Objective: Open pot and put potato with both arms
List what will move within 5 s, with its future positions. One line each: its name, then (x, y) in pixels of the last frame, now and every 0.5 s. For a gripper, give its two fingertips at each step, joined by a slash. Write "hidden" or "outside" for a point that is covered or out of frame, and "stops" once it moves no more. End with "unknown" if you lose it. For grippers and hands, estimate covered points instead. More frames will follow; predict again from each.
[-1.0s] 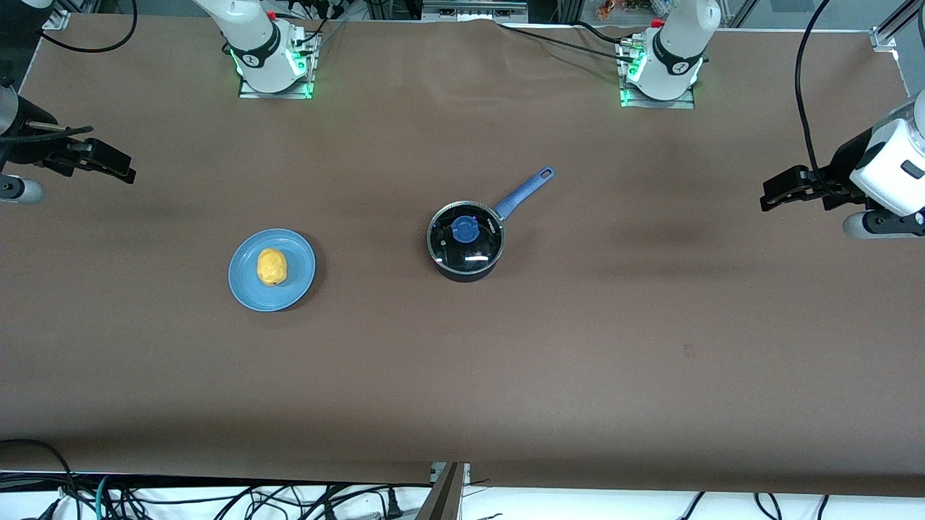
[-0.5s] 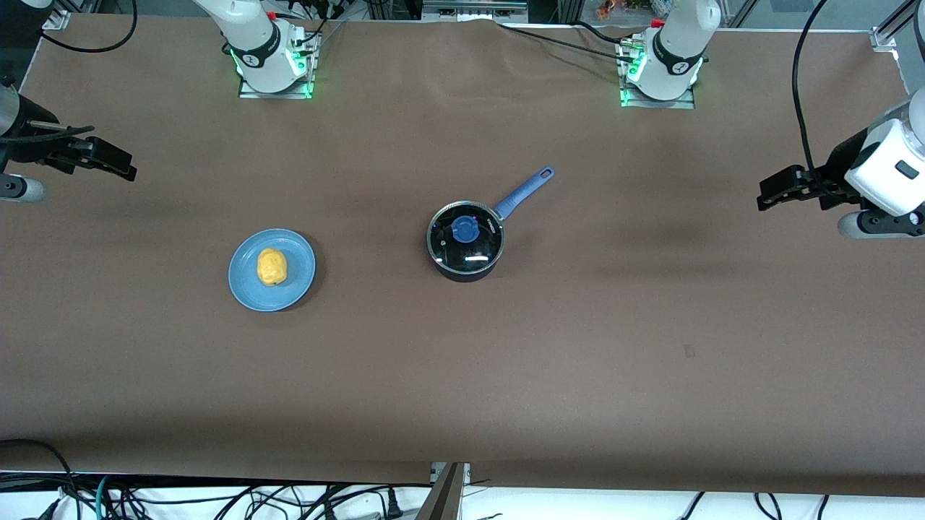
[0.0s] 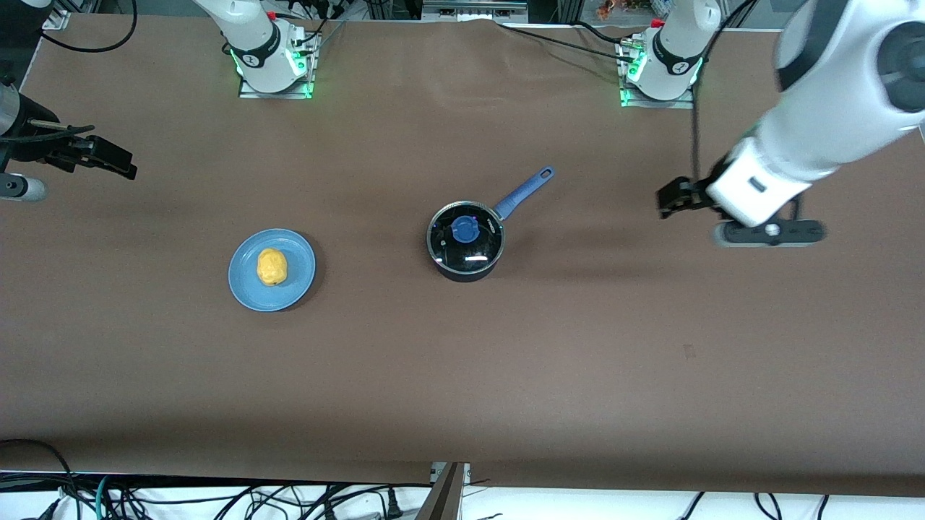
glass lid with blue knob: (465, 237) (465, 237) (465, 237) (465, 237) (465, 237) (465, 237) (471, 243) (516, 271) (620, 297) (722, 298) (765, 296)
robot's left gripper: (666, 212)/(721, 212) (545, 245)/(592, 242) (475, 239)/(518, 236) (451, 233)/(491, 232) (448, 230)/(486, 230) (451, 231)/(480, 231) (451, 234)/(478, 233) (494, 259)/(524, 259) (625, 293)/(655, 301) (742, 297)/(769, 310) (765, 288)/(790, 300)
robot's right gripper: (76, 167)/(132, 174) (77, 166)/(133, 172) (77, 165)/(133, 171) (78, 164)/(133, 170) (75, 159)/(130, 167) (75, 158)/(131, 166) (76, 158)/(131, 165) (78, 157)/(133, 164) (134, 207)/(183, 211) (220, 269)/(262, 263) (246, 269)/(283, 262)

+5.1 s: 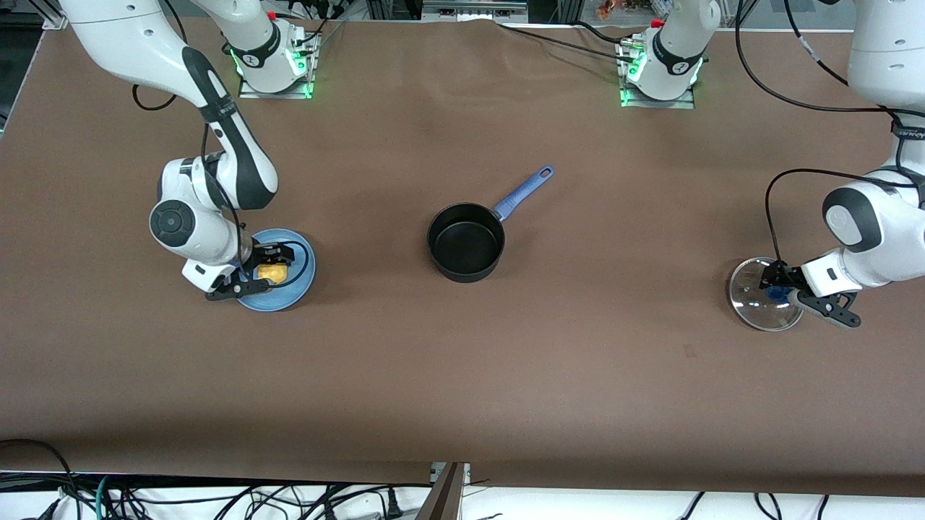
yellow potato: (272, 266) (271, 268) (305, 257) (402, 244) (455, 244) (462, 246) stops
robot's left gripper: (763, 287)/(787, 299) (758, 285)/(791, 301) (762, 263)/(805, 276) (759, 206)/(811, 211) (768, 180)/(824, 180) stops
robot's right gripper: (249, 269)/(286, 262) (259, 270)/(284, 265) (293, 255)/(321, 256) (389, 236)/(413, 249) (455, 236)/(476, 250) (453, 238)/(474, 251) (451, 235)/(483, 254) (400, 221)/(437, 245) (239, 220)/(286, 240) (122, 209)/(174, 216) (105, 196)/(158, 199)

